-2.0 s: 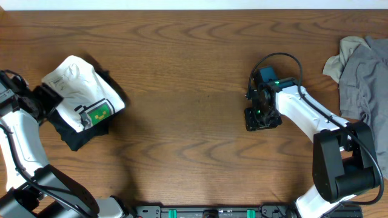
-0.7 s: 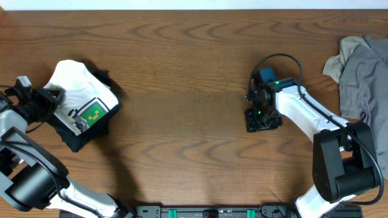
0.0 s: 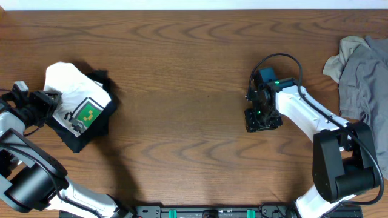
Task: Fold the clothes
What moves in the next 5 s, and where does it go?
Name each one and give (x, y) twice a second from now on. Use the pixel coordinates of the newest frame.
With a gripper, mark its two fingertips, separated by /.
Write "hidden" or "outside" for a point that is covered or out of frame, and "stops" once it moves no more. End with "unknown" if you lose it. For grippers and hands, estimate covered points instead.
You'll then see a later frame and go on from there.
folded black garment: (81, 112) (80, 112) (80, 111) (77, 112) (73, 114) stops
robot's left gripper: (57, 100)/(60, 94) (53, 99)/(56, 89) (60, 71)/(67, 62) (98, 109)/(106, 99) (91, 121)/(98, 109) (102, 103)/(114, 94) (139, 100)/(166, 102) (125, 116)/(154, 116) (103, 114)/(138, 115) (100, 115)/(135, 115) (100, 115)/(135, 115)
robot's right gripper: (248, 129)/(259, 128) (248, 129)/(259, 128) (248, 128)/(259, 127) (248, 129)/(260, 127) (248, 129)/(260, 128) (245, 119)/(257, 118) (254, 100)/(280, 100) (263, 107)/(291, 107) (290, 117)/(325, 118) (292, 139)/(328, 143) (292, 141)/(328, 145)

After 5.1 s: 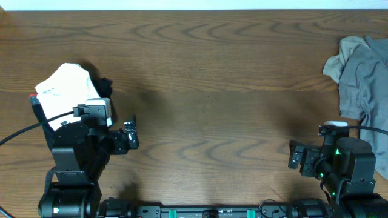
robot's left gripper: (100, 115)/(135, 115) (100, 115)/(135, 115) (100, 115)/(135, 115) (100, 115)/(135, 115) (100, 115)/(135, 115) (100, 115)/(135, 115) (100, 115)/(135, 115) (97, 143)/(132, 142) (99, 126)/(132, 124) (101, 123)/(133, 121) (101, 123)/(133, 121)
robot's right gripper: (292, 141)/(328, 145) (292, 141)/(328, 145) (293, 139)/(329, 140) (284, 121)/(317, 119) (280, 122)/(313, 120) stops

